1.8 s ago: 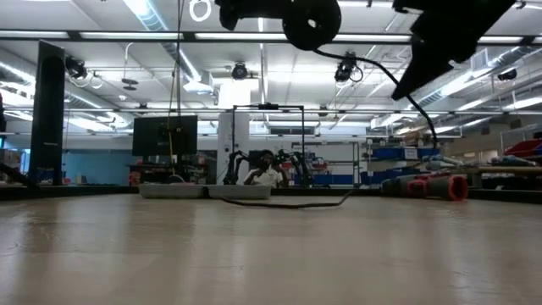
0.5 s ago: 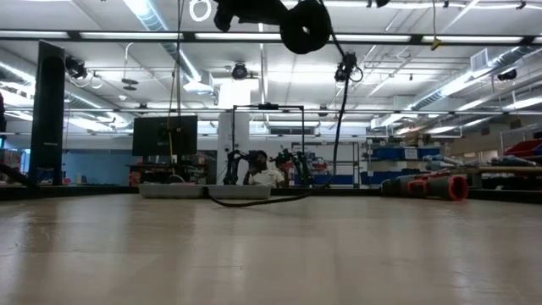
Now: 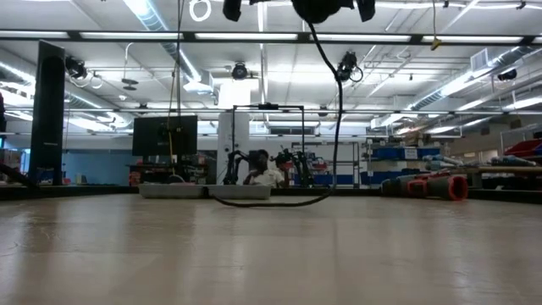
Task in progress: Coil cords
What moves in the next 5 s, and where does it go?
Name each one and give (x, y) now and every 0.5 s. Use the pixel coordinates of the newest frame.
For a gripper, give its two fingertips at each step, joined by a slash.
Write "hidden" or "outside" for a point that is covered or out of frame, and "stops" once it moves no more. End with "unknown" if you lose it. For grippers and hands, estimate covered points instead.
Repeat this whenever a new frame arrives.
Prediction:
black spool: (316, 0) (326, 0) hidden hidden hidden hidden hidden hidden hidden (317, 2) (306, 19)
black cord: (337, 136) (351, 137) (327, 125) (302, 113) (288, 108) (289, 113) (320, 119) (318, 119) (348, 140) (388, 125) (359, 108)
robot's left gripper: outside outside outside outside outside outside outside outside outside outside (287, 28)/(287, 28)
robot's right gripper: outside (315, 25)/(316, 26) (327, 39)/(329, 41) (351, 17)/(352, 23) (361, 65)/(360, 75) (322, 90)/(319, 106) (311, 86)/(308, 103) (311, 108)/(311, 108) (346, 153)/(346, 153) (382, 114)/(382, 114) (415, 89)/(415, 90)

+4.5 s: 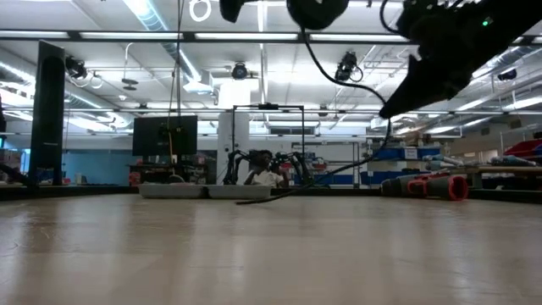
black spool: (317, 2) (306, 19) (295, 36) (288, 46) (295, 33) (302, 20) stops
black cord: (388, 125) (359, 108) (330, 90) (302, 77) (273, 81) (244, 86) (260, 83) (287, 79) (313, 75) (339, 72) (349, 67)
robot's left gripper: outside (287, 28)/(287, 28) (271, 48)/(271, 48) (277, 37)/(277, 37) (281, 31)/(281, 31) (292, 10)/(292, 10) (292, 14)/(292, 14) (288, 19)/(288, 19) (294, 5)/(294, 5) (295, 3)/(295, 3) (291, 13)/(291, 13)
robot's right gripper: (382, 114)/(382, 114) (415, 89)/(415, 90) (387, 4)/(387, 4) outside outside (274, 12)/(274, 12) outside outside (341, 40)/(341, 40) (363, 35)/(363, 35) (379, 1)/(379, 1)

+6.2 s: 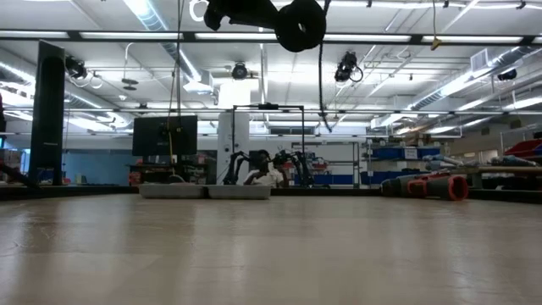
black spool: (301, 25) (296, 31) (299, 28) (306, 16) (312, 8) (317, 2) stops
black cord: (321, 49) (308, 58) (294, 61) (264, 78) (307, 87) (340, 95) (336, 98) (331, 100) (323, 100) (308, 95) (317, 95)
robot's left gripper: (284, 27)/(284, 27) (281, 33)/(281, 33) (283, 29)/(283, 29) (290, 17)/(290, 17) (297, 0)/(297, 0) outside outside outside stops
robot's right gripper: outside outside outside outside (313, 25)/(313, 25) (347, 49)/(347, 49) (351, 63)/(351, 63) (340, 66)/(340, 66) (344, 63)/(345, 64) (363, 61)/(364, 63) (369, 111)/(368, 116)

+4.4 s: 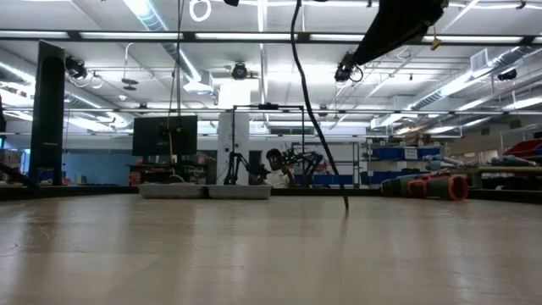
black spool: (318, 0) (318, 0) hidden hidden hidden hidden hidden hidden (312, 4) (302, 18) (303, 17)
black cord: (306, 95) (315, 95) (324, 95) (317, 96) (313, 97) (310, 97) (320, 99) (355, 97) (378, 40) (353, 29) (310, 46)
robot's left gripper: outside outside outside outside outside outside outside outside outside (286, 13)/(286, 13) (288, 6)/(288, 6)
robot's right gripper: (357, 61)/(358, 62) (370, 104)/(370, 108) (347, 93)/(346, 102) (319, 88)/(320, 100) (306, 85)/(308, 99) (298, 89)/(300, 101) (301, 99)/(302, 101) (352, 111)/(352, 111) (376, 23)/(376, 23) outside outside

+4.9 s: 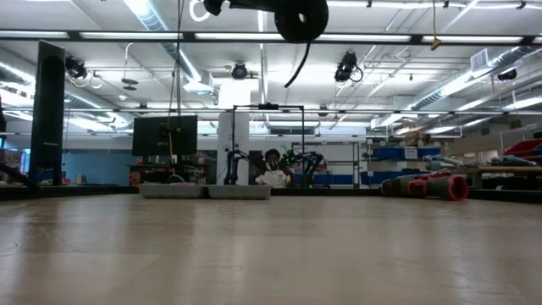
black spool: (302, 18) (307, 11) (312, 5) (317, 0) (316, 8) (304, 43) (303, 45) (310, 27) (314, 14) (315, 9) (315, 5)
black cord: (307, 46) (325, 46) (344, 46) (361, 45) (357, 47) (303, 77) (257, 114) (282, 108) (293, 99) (294, 93) (294, 87)
robot's left gripper: (287, 8)/(287, 8) outside outside outside outside (283, 51)/(283, 51) (284, 48)/(284, 48) (291, 27)/(291, 27) (295, 11)/(295, 11) stops
robot's right gripper: outside outside (312, 24)/(312, 24) (348, 23)/(349, 22) (349, 26)/(350, 26) (359, 82)/(359, 83) (351, 112)/(352, 113) (330, 134)/(331, 139) (321, 130)/(322, 140) (328, 145)/(328, 152) (330, 139)/(330, 144)

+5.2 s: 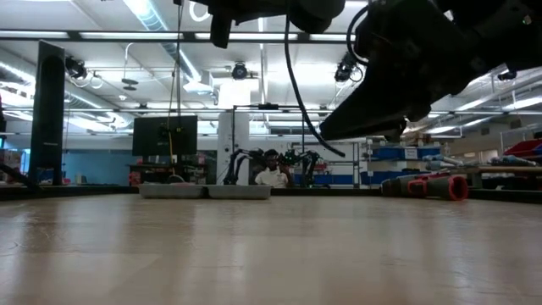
black spool: (316, 3) (316, 2) (315, 0) (314, 10) (311, 21) (309, 23) (308, 14) (311, 6) (311, 19) (338, 74) (340, 106)
black cord: (295, 85) (305, 87) (315, 89) (335, 67) (333, 28) (315, 10) (308, 8) (313, 10) (313, 25) (339, 81) (339, 112)
robot's left gripper: (296, 5)/(296, 5) outside outside (294, 12)/(294, 12) (290, 25)/(290, 25) (290, 23)/(290, 23) (288, 18)/(288, 18) (293, 0)/(293, 0) (291, 18)/(291, 18) (313, 83)/(313, 83) (314, 124)/(314, 124)
robot's right gripper: (323, 129)/(324, 135) (317, 125)/(318, 129) (324, 139)/(324, 139) (372, 103)/(372, 104) (377, 21)/(377, 21) outside outside (291, 13)/(291, 13) (332, 62)/(333, 62) (361, 121)/(361, 121) (380, 160)/(379, 160)

